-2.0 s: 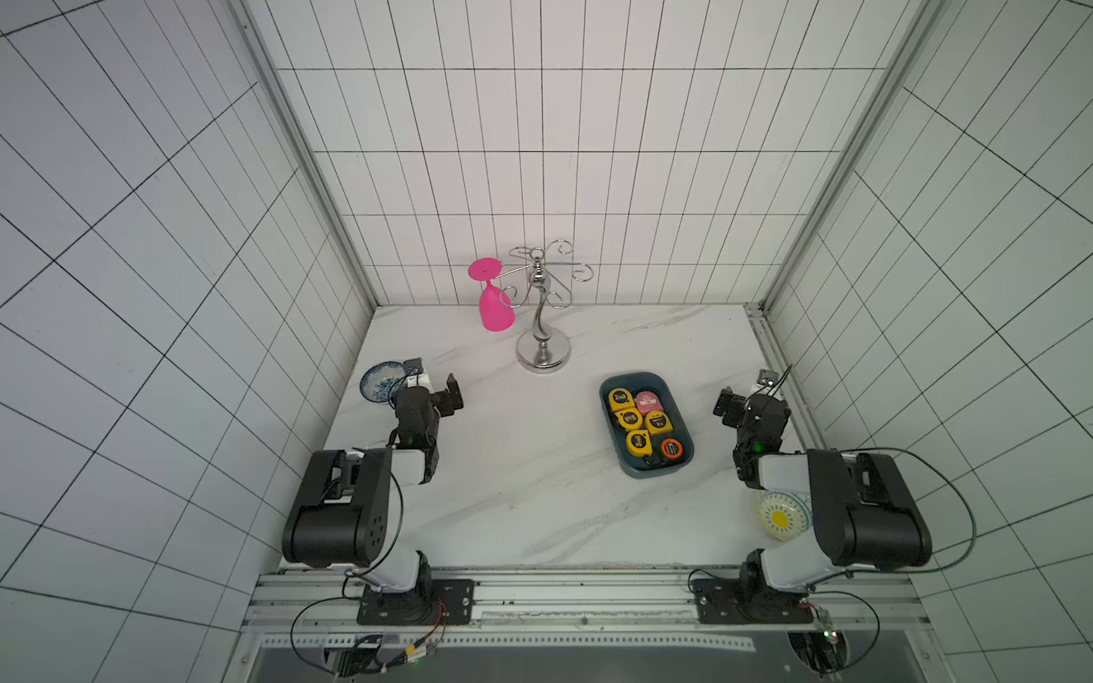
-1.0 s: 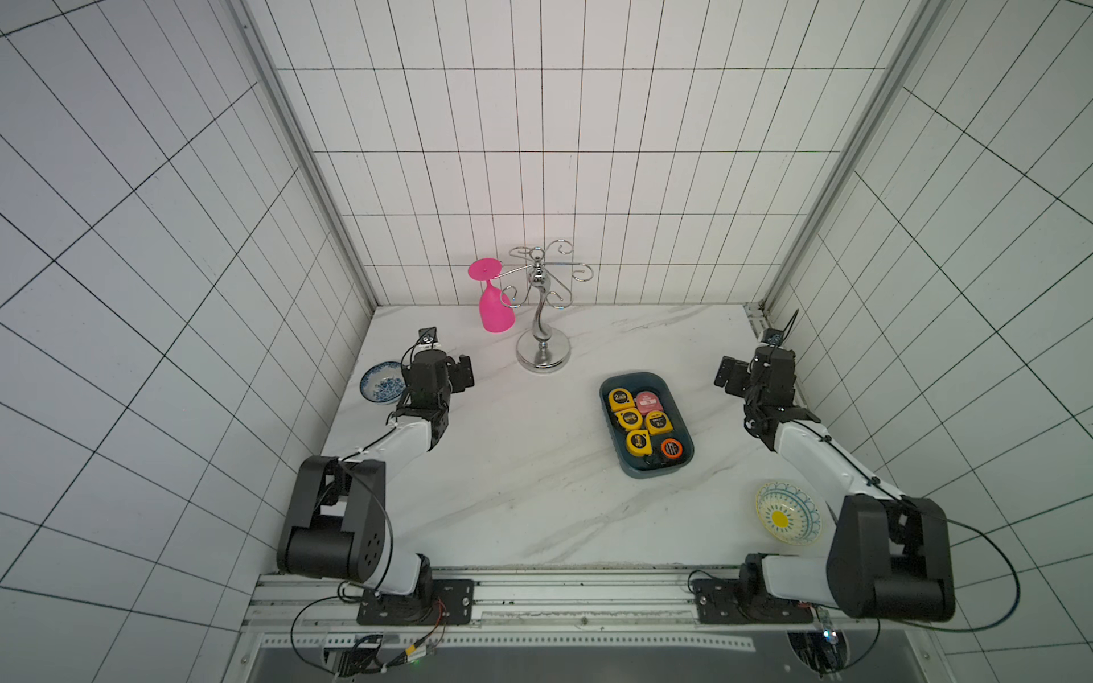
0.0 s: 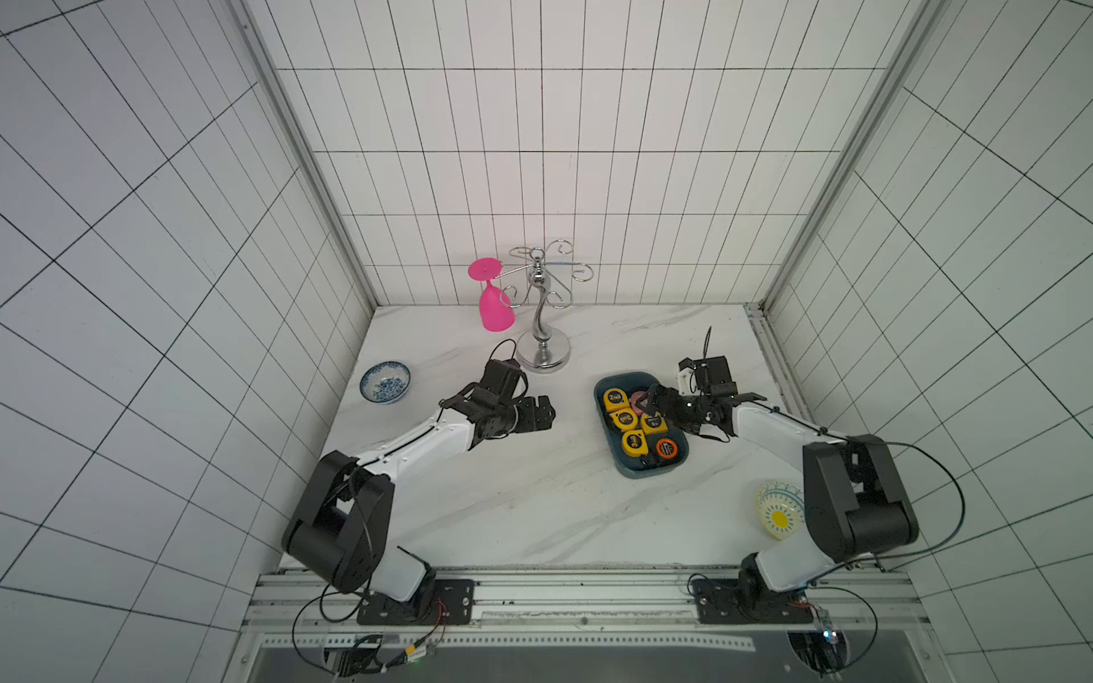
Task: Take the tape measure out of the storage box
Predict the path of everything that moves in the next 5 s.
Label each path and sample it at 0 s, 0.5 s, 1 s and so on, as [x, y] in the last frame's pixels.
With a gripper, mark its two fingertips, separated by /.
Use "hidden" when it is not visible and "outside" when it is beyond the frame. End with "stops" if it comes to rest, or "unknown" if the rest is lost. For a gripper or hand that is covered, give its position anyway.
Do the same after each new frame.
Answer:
dark teal storage box: [642, 423] [614, 427] [608, 428] [581, 433] [564, 438] stops
yellow tape measure: [625, 418] [597, 422] [591, 422] [568, 426] [552, 432] stops
yellow tape measure: [615, 400] [589, 403] [585, 403] [565, 406] [547, 411] [546, 412] [546, 412] hidden hidden hidden hidden
pink tape measure: [642, 401] [615, 404] [611, 406] [590, 412] [574, 416] stops
yellow tape measure: [634, 444] [608, 446] [598, 447] [572, 452] [556, 457] stops
yellow tape measure: [654, 422] [627, 425] [621, 428] [597, 434] [581, 439] stops
orange and black tape measure: [666, 449] [640, 451] [629, 455] [601, 463] [584, 468] stops
robot's left gripper: [517, 420]/[554, 414] [556, 433]/[594, 430] [550, 443]/[579, 441] [516, 445]/[541, 440] [504, 462]/[531, 456] [520, 421]/[557, 414] [544, 425]/[575, 421] [538, 436]/[566, 433] stops
robot's right gripper: [636, 404]/[666, 418] [609, 407]/[639, 419] stops

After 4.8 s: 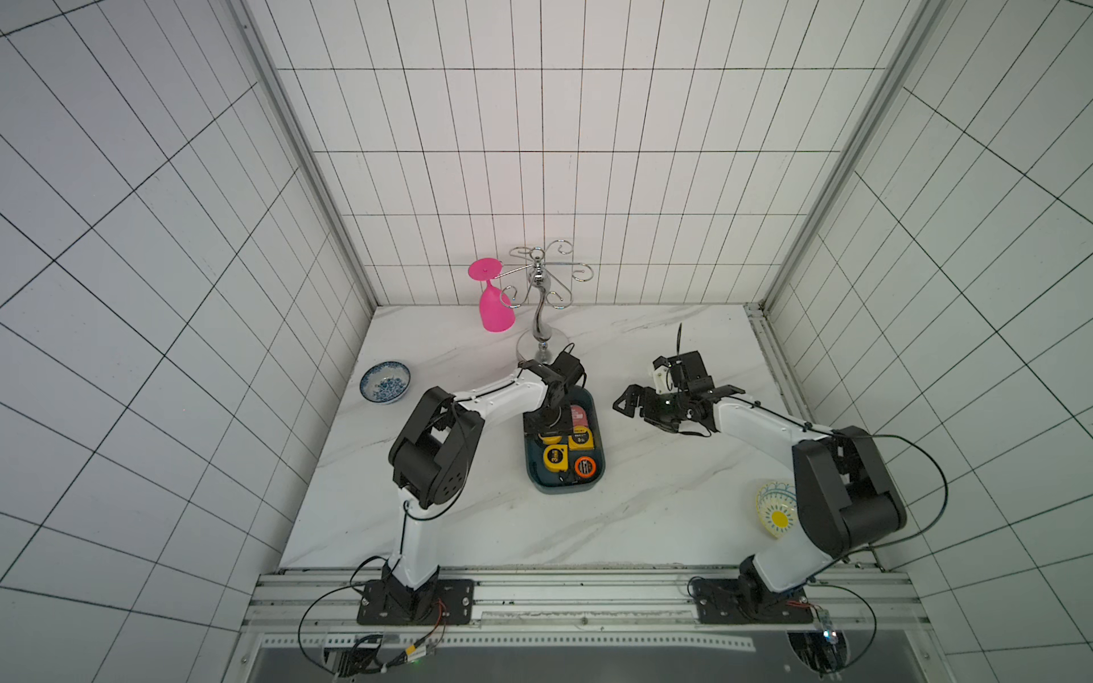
yellow tape measure: [552, 432] [551, 432] [551, 425] hidden [598, 382] [605, 386] [613, 390] [635, 386] [658, 393] [663, 406] [663, 410]
robot's left gripper: [539, 436]/[563, 433] [537, 436]/[561, 434] [537, 429]/[562, 425] [546, 402]/[572, 396] [573, 385]/[596, 373] [595, 391]/[617, 377] [604, 394]/[625, 378] [588, 396]/[624, 373] [535, 412]/[575, 397] stops
robot's right gripper: [615, 406]/[645, 418] [614, 406]/[644, 419] [613, 406]/[643, 418] [615, 401]/[644, 412] [603, 406]/[628, 411] [605, 388]/[625, 390] [607, 387]/[617, 388] [624, 387]/[630, 389] [657, 398]/[663, 404] [663, 403]/[670, 410] [661, 409]/[673, 422]

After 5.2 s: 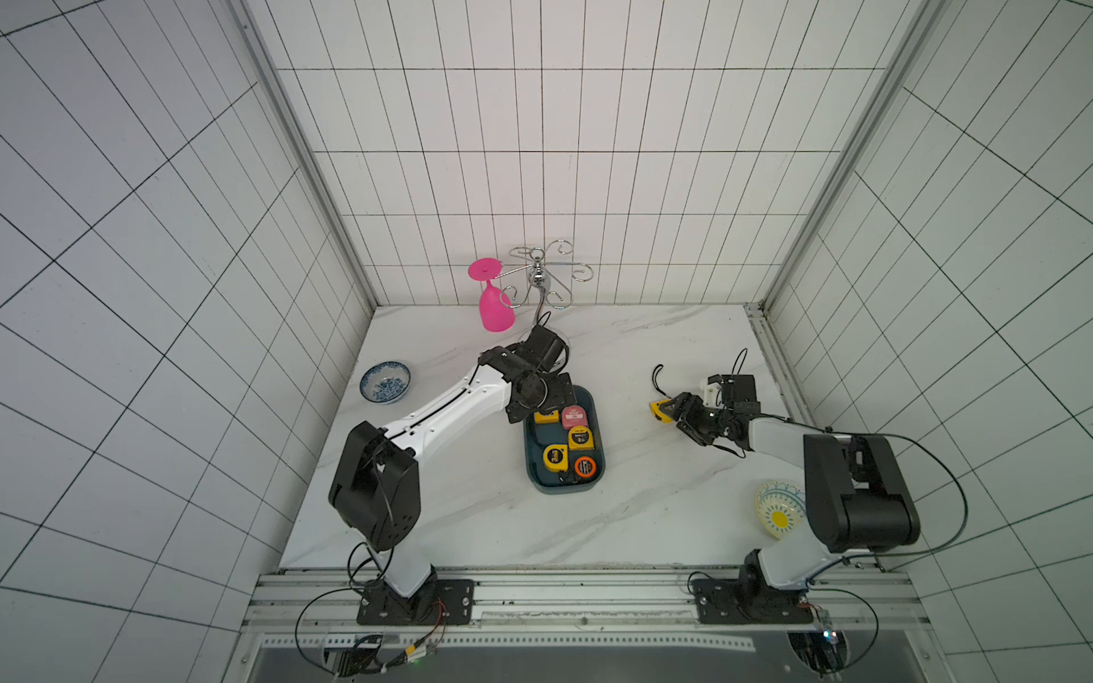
yellow tape measure: [546, 412] [546, 412] [546, 412] [546, 412] [546, 412] [547, 410] [548, 401] hidden [613, 380] [624, 385] [627, 388]
robot's left gripper: [528, 412]/[568, 399] [532, 410]/[568, 406] [533, 415]/[562, 415] [533, 414]/[560, 415] [534, 414]/[560, 415] [534, 413]/[557, 414] [537, 401]/[562, 401] [569, 378]/[594, 371] [604, 384]/[627, 371] [615, 387]/[638, 373] [621, 398]/[642, 382]
robot's right gripper: [661, 407]/[678, 424] [667, 401]/[687, 420] [670, 402]/[689, 420] [670, 402]/[689, 420] [669, 404]/[687, 422] [669, 403]/[686, 421] [667, 403]/[684, 420] [654, 395]/[669, 408] [632, 398]/[646, 403] [622, 391]/[636, 393] [624, 386]/[634, 387]

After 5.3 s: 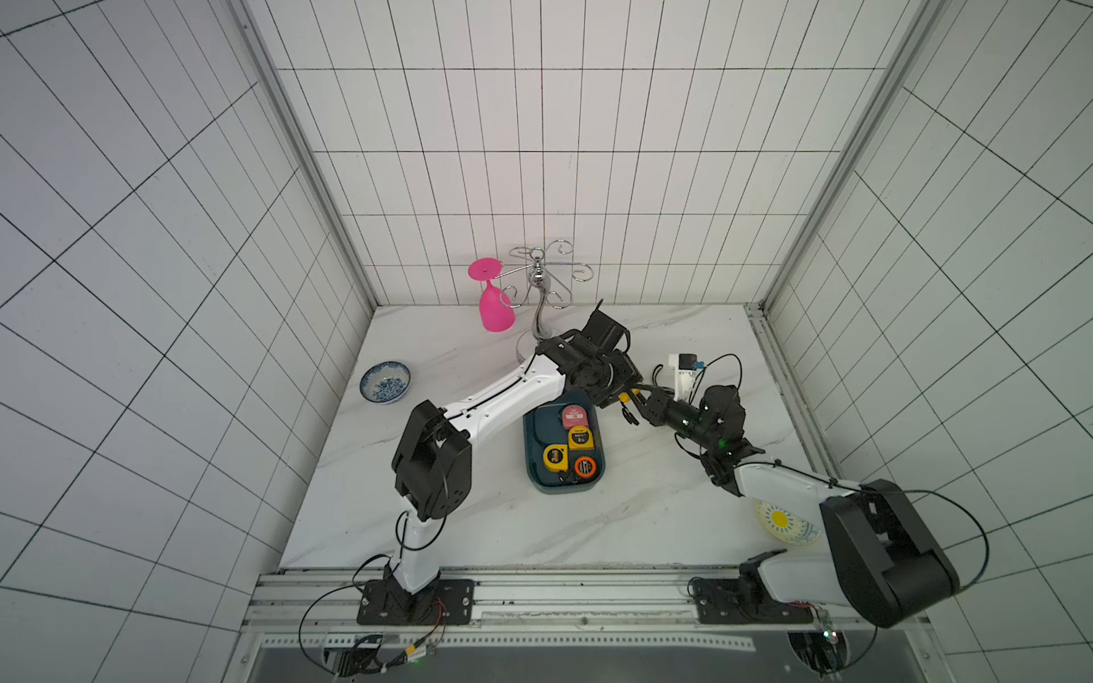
yellow tape measure: [628, 391] [668, 386] [693, 402] [709, 413] stops
robot's left gripper: [622, 396]/[642, 379] [573, 380]/[608, 358] [541, 401]/[578, 383] [539, 401]/[577, 384] [536, 403]/[574, 387] [544, 412]/[584, 407] [551, 421]/[589, 418] stops
robot's right gripper: [626, 385]/[632, 385] [666, 384]/[672, 388] [712, 396]/[717, 404] [708, 405]/[715, 421] [709, 414]/[726, 440] [709, 410]/[729, 439] [707, 407]/[728, 439] stops

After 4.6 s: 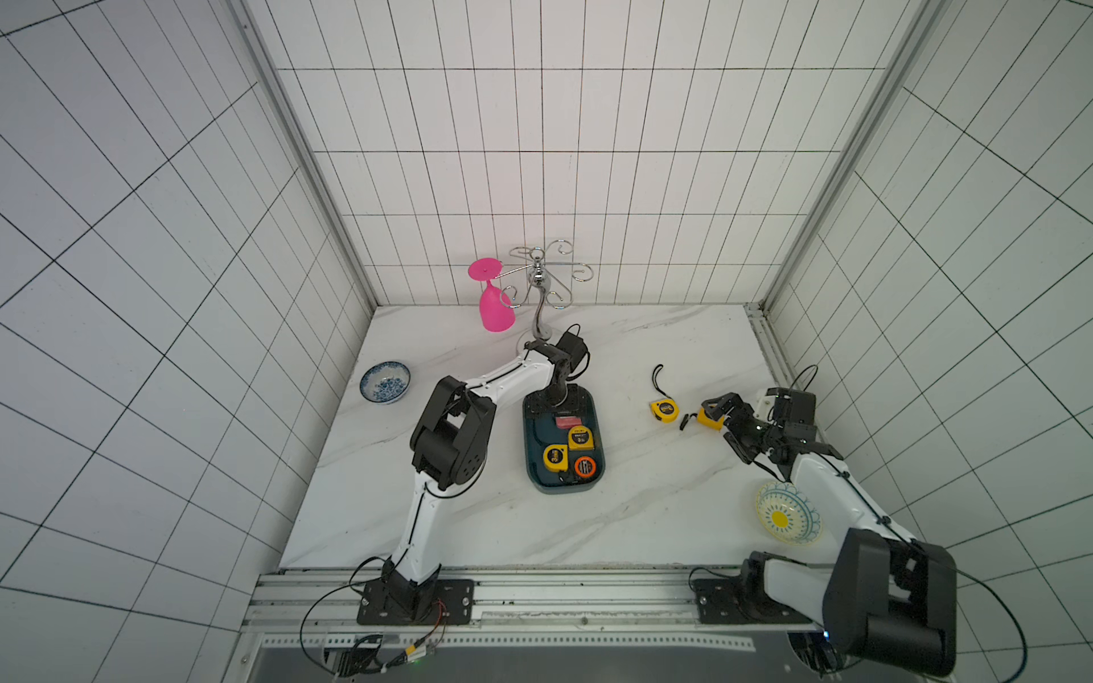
pink tape measure: [569, 418] [569, 418] [569, 418] [565, 414] [562, 406] [578, 395] [594, 393] [600, 393] [607, 393] [621, 393] [623, 400]
robot's left gripper: [542, 418]/[578, 417] [548, 421]/[583, 418] [552, 420]/[585, 416] [554, 419]/[578, 415] [542, 410]/[566, 403] [564, 395]/[587, 383] [584, 396]/[605, 382] [591, 396]/[612, 381] [593, 394]/[613, 378] [543, 394]/[577, 371] [533, 406]/[567, 385]
robot's right gripper: [703, 403]/[724, 434] [703, 403]/[724, 434] [703, 402]/[724, 432] [693, 401]/[713, 430] [647, 402]/[669, 422] [607, 402]/[629, 413] [596, 398]/[612, 403] [596, 392]/[606, 394] [599, 390]/[604, 391] [618, 391]/[623, 394] [622, 400]/[626, 405]

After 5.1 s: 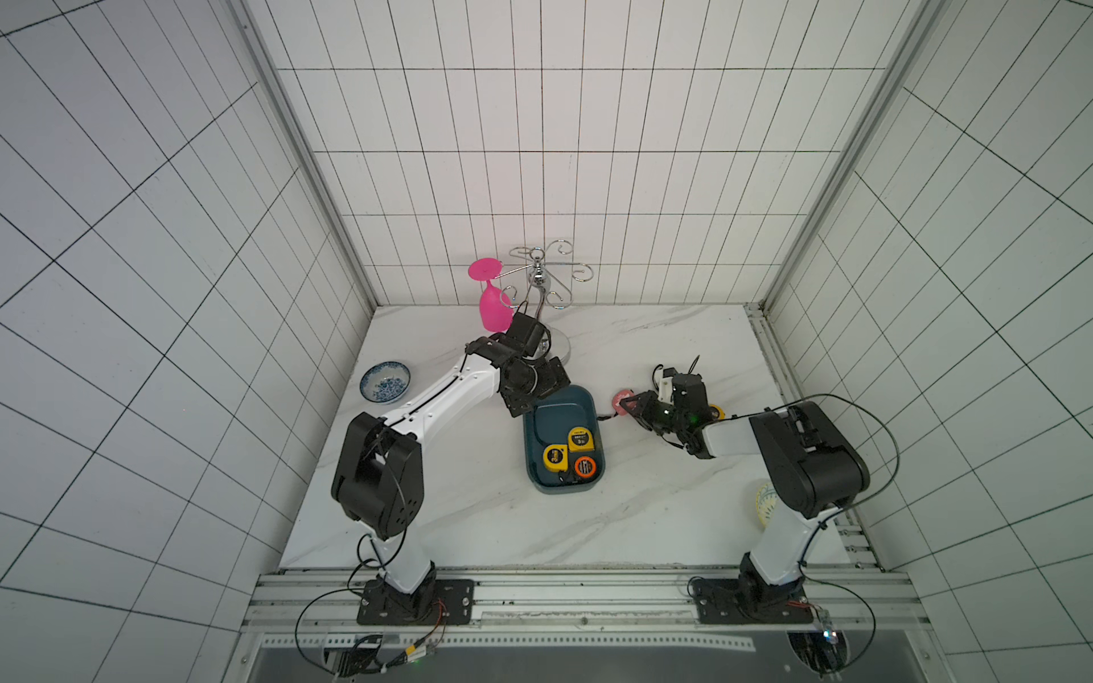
yellow tape measure: [555, 458] [555, 458] [555, 458] [555, 458] [555, 458] [555, 458] [555, 458] [550, 459] [546, 456] [546, 436] [562, 412]
robot's left gripper: [533, 406]/[568, 385] [532, 406]/[567, 385] [532, 407]/[568, 386] [537, 428]/[577, 419] [533, 444]/[568, 445] [535, 451]/[568, 454] [535, 454]/[569, 457] [535, 457]/[561, 461] [536, 457]/[559, 459] [534, 434]/[557, 430] [558, 390]/[581, 383]
robot's right gripper: [622, 401]/[627, 406] [620, 401]/[627, 408] [622, 402]/[637, 417] [624, 402]/[643, 419] [625, 401]/[643, 418] [626, 403]/[645, 420] [628, 402]/[646, 419] [629, 401]/[647, 418] [629, 400]/[646, 417] [621, 401]/[643, 419] [609, 411]/[631, 422]

